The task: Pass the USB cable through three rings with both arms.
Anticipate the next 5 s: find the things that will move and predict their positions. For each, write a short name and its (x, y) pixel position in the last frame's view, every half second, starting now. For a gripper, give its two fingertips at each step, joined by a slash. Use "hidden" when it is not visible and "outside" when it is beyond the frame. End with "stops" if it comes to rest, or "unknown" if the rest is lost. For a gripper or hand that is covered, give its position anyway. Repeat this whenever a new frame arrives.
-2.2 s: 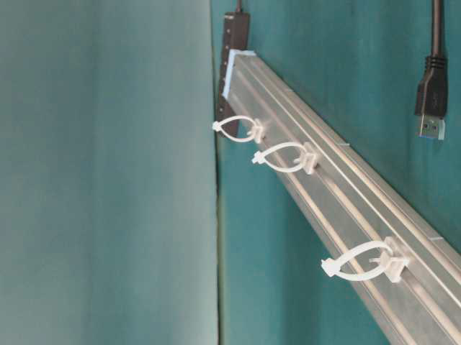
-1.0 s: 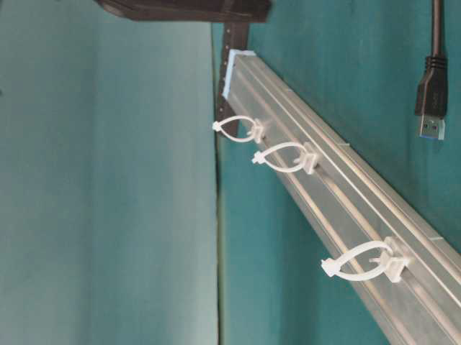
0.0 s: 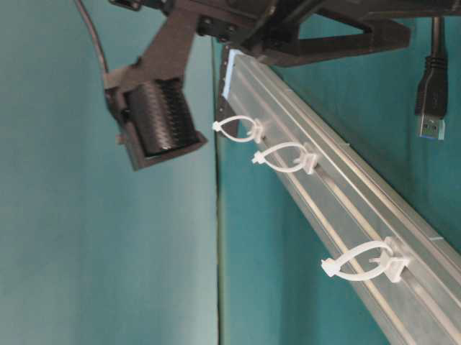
black USB cable: (434, 80) (434, 80) (434, 80) (434, 80) (393, 83) (351, 86) (220, 68) (121, 50) (115, 52) (146, 51) (176, 59)
right gripper: (460, 3)/(409, 36) (460, 15)/(416, 43) (460, 24)/(417, 47) (455, 30)/(425, 46) (411, 33)/(391, 47) (367, 35)/(357, 47) (236, 20)/(230, 27) (130, 10)/(128, 15) (120, 26)/(118, 35) (148, 37)/(146, 45) (180, 52)/(178, 60)

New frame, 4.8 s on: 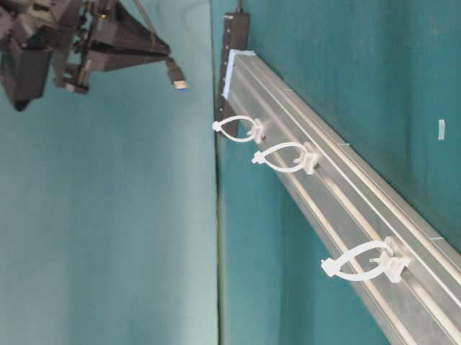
black USB cable: (166, 56) (191, 64) (204, 77) (214, 85) (215, 95) (220, 103) (222, 106) stops
right gripper: (169, 49)/(168, 57) (196, 60)/(195, 67) (213, 78)/(211, 86) (227, 90)/(224, 97) (230, 100)/(227, 108) (234, 105)/(231, 113) stops
left gripper: outside outside outside outside (10, 280)/(19, 286) (96, 209)/(108, 227) (164, 164)/(175, 190) (219, 140)/(227, 170) (238, 133)/(243, 159) (245, 133)/(248, 152) (253, 132)/(253, 144)

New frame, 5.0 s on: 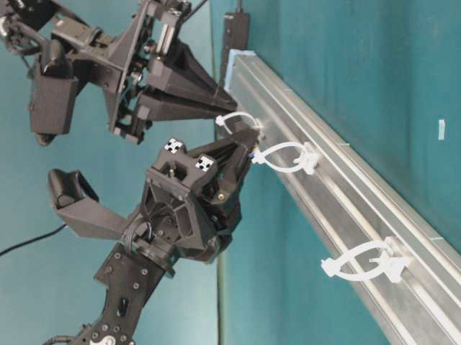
black USB cable: (223, 108) (224, 108) (225, 109) (223, 116) (229, 127) (228, 136) (226, 131) (228, 131) (228, 131) (229, 129) (238, 119)
right gripper: (237, 106)/(234, 115) (240, 103)/(233, 116) (253, 83)/(227, 120) (240, 85)/(209, 121) (237, 105)/(202, 139) (244, 118)/(208, 151) (254, 133)/(225, 155) (247, 141)/(239, 146) (248, 139)/(240, 145) (250, 138)/(243, 144) (262, 124)/(255, 132)
left gripper: (254, 132)/(254, 144) (253, 132)/(253, 144) (253, 135)/(253, 146) (251, 150)/(253, 160) (245, 163)/(248, 173) (241, 171)/(246, 179) (238, 165)/(243, 173) (241, 162)/(246, 170) (241, 161)/(246, 170) (218, 158)/(237, 196) (151, 259)/(183, 280)

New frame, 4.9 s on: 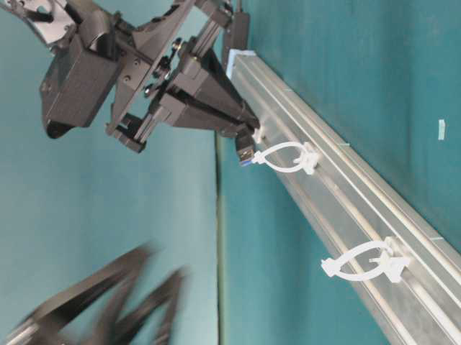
black USB cable: (235, 119) (254, 116) (259, 121) (261, 122) (261, 121) (261, 119) (261, 118) (261, 120) (262, 124) (264, 132) (269, 144)
right gripper: (259, 125)/(252, 132) (278, 119)/(271, 128) (283, 125)/(275, 132) (285, 126)/(277, 134) (285, 125)/(277, 133) (284, 124)/(276, 132) (283, 125)/(275, 132) (283, 127)/(275, 134) (283, 131)/(276, 138) (285, 139)/(277, 146) (295, 150)/(284, 157)
left gripper: (150, 249)/(182, 271) (158, 313)/(189, 330) (147, 324)/(178, 338) (146, 324)/(177, 338) (146, 324)/(177, 338) (146, 324)/(177, 338) (146, 324)/(177, 337) (143, 322)/(175, 336) (141, 321)/(174, 335) (140, 321)/(174, 334) (157, 305)/(191, 317)

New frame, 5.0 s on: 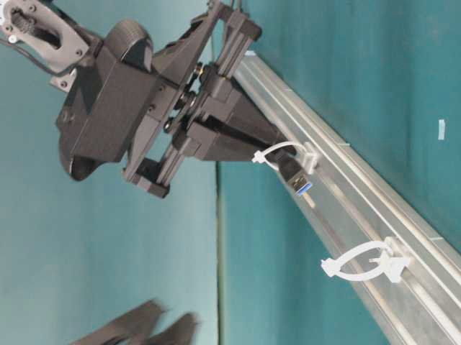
black USB cable: (269, 144) (268, 145) (268, 145) (268, 145) (268, 144) (269, 144) (272, 148) (278, 166) stops
right gripper: (295, 150)/(284, 157) (292, 152)/(282, 159) (291, 151)/(282, 159) (291, 151)/(282, 159) (290, 150)/(281, 158) (289, 138)/(270, 160) (285, 117)/(246, 166) (284, 127)/(241, 175) (308, 150)/(264, 195) (306, 168)/(277, 195) (304, 185)/(290, 195)
left gripper: (157, 305)/(192, 317) (248, 218)/(269, 244) (272, 174)/(287, 202) (289, 153)/(299, 179) (294, 168)/(300, 184) (299, 177)/(303, 188) (306, 188)/(310, 199) (319, 224)/(323, 235) (316, 227)/(321, 239) (313, 225)/(319, 236) (310, 223)/(316, 233)

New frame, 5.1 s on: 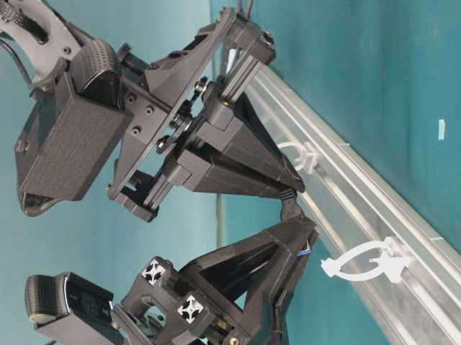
black USB cable: (277, 165) (281, 166) (286, 166) (290, 169) (292, 179) (296, 183) (305, 194) (310, 210) (316, 219) stops
right gripper: (303, 188)/(292, 195) (311, 188)/(299, 195) (318, 187)/(306, 196) (324, 190)/(312, 199) (325, 202)/(312, 210) (332, 205)/(318, 214) (340, 218)/(327, 226) (347, 237)/(332, 246) (356, 249)/(339, 258) (358, 252)/(340, 260) (358, 252)/(340, 260)
left gripper: (310, 223)/(316, 233) (281, 264)/(294, 273) (251, 306)/(273, 313) (228, 340)/(256, 344) outside outside outside outside (339, 334)/(354, 343) (393, 296)/(389, 325) (364, 265)/(375, 296)

